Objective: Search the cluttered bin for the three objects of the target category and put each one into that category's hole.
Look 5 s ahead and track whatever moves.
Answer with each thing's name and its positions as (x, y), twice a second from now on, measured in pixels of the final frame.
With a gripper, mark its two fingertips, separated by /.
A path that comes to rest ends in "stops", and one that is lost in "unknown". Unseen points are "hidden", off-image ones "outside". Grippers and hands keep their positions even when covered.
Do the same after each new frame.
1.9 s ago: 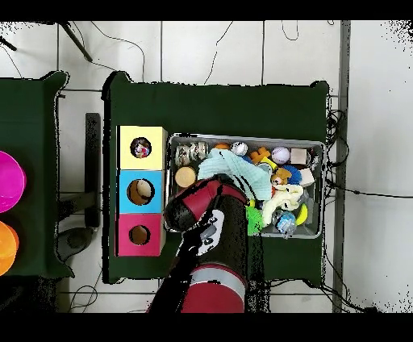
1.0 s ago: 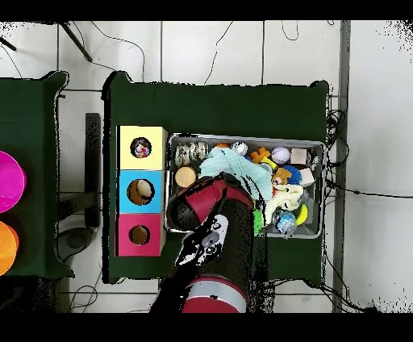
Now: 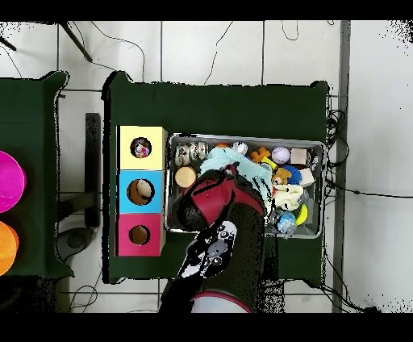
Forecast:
light blue cloth: (235, 175) (235, 174) (235, 174) (234, 174) (227, 173) (220, 174) (216, 177) (213, 179) (211, 178) (221, 184) (237, 192)
blue spiky ball: hidden hidden hidden hidden hidden (233, 166) (229, 167) (224, 169) (220, 169) hidden hidden
gripper: (226, 167)/(237, 162) (232, 153)/(244, 148) (241, 149)/(252, 144) (242, 155)/(253, 149) (249, 157)/(261, 154) (235, 163)/(248, 160) (218, 170)/(230, 168) (220, 171)/(220, 171) (212, 173)/(212, 173) (220, 179)/(220, 179) (250, 195)/(250, 195)

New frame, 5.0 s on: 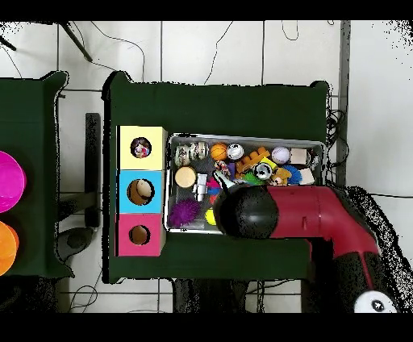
light blue cloth: (237, 192) (254, 191) (255, 192) (259, 195) (272, 195) (273, 193) stops
blue spiky ball: hidden (265, 185) hidden (276, 185) (288, 180) (274, 181) (268, 182) stops
small metal can: (263, 170) (263, 170) (263, 170) (263, 170) (263, 170) (260, 161) (252, 153) stops
gripper: (250, 195)/(250, 195) (271, 190)/(271, 190) (264, 190)/(264, 190) (280, 190)/(280, 190) (300, 189)/(300, 189) (273, 190)/(286, 183) (269, 182)/(281, 175) (239, 181)/(250, 172) (193, 181)/(204, 172) (198, 185)/(209, 177) (216, 187)/(227, 181)

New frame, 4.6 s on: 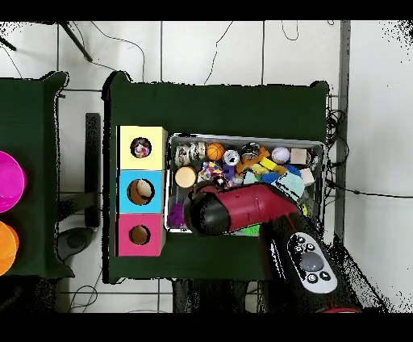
multicolored patterned soft toy: (212, 174) (212, 174) (212, 174) (212, 174) (212, 174) (212, 174) (212, 174) (214, 171) (217, 168) (210, 164) (187, 160)
gripper: (205, 187)/(215, 179) (216, 186)/(227, 179) (209, 177)/(220, 170) (212, 171)/(223, 165) (216, 169)/(227, 164) (215, 171)/(225, 165) (220, 167)/(220, 167) (220, 167)/(220, 167) (227, 170)/(227, 170) (223, 168)/(223, 168) (188, 163)/(188, 163)

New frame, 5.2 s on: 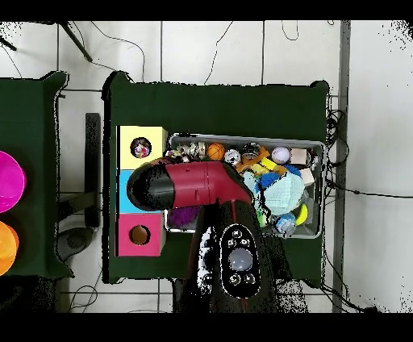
multicolored patterned soft toy: (176, 159) (170, 159) (152, 156) (147, 150) (145, 148) (147, 147) hidden hidden hidden hidden hidden
gripper: (183, 163)/(183, 163) (179, 162)/(179, 162) (167, 159)/(167, 159) (152, 155)/(152, 155) (160, 151)/(160, 151) (165, 149)/(165, 149) (156, 147)/(156, 147) (147, 152)/(147, 152) (152, 152)/(152, 152) (155, 153)/(155, 153) (146, 150)/(146, 150)

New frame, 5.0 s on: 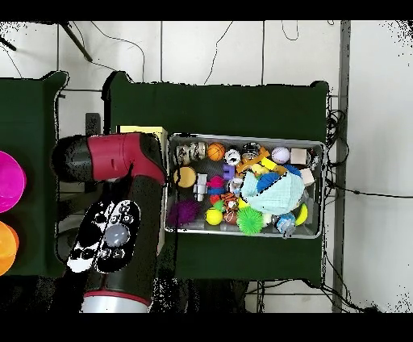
gripper: (143, 149)/(143, 149) (134, 145)/(134, 145) (142, 139)/(142, 139) (145, 136)/(145, 136) (146, 136)/(146, 136) (154, 143)/(154, 143) (155, 143)/(155, 143) (154, 144)/(154, 144) (150, 147)/(150, 147) (146, 150)/(146, 150) (147, 149)/(147, 149)

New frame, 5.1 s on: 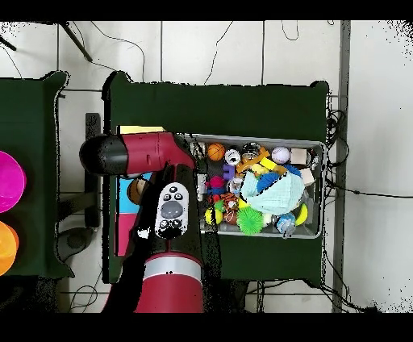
gripper: (147, 149)/(147, 149) (150, 149)/(150, 149) (151, 148)/(151, 148) (149, 147)/(151, 146) (143, 146)/(152, 145) (143, 146)/(152, 145) (142, 148)/(151, 146) (137, 151)/(149, 149) (137, 149)/(151, 147) (139, 147)/(153, 145) (143, 146)/(157, 145)

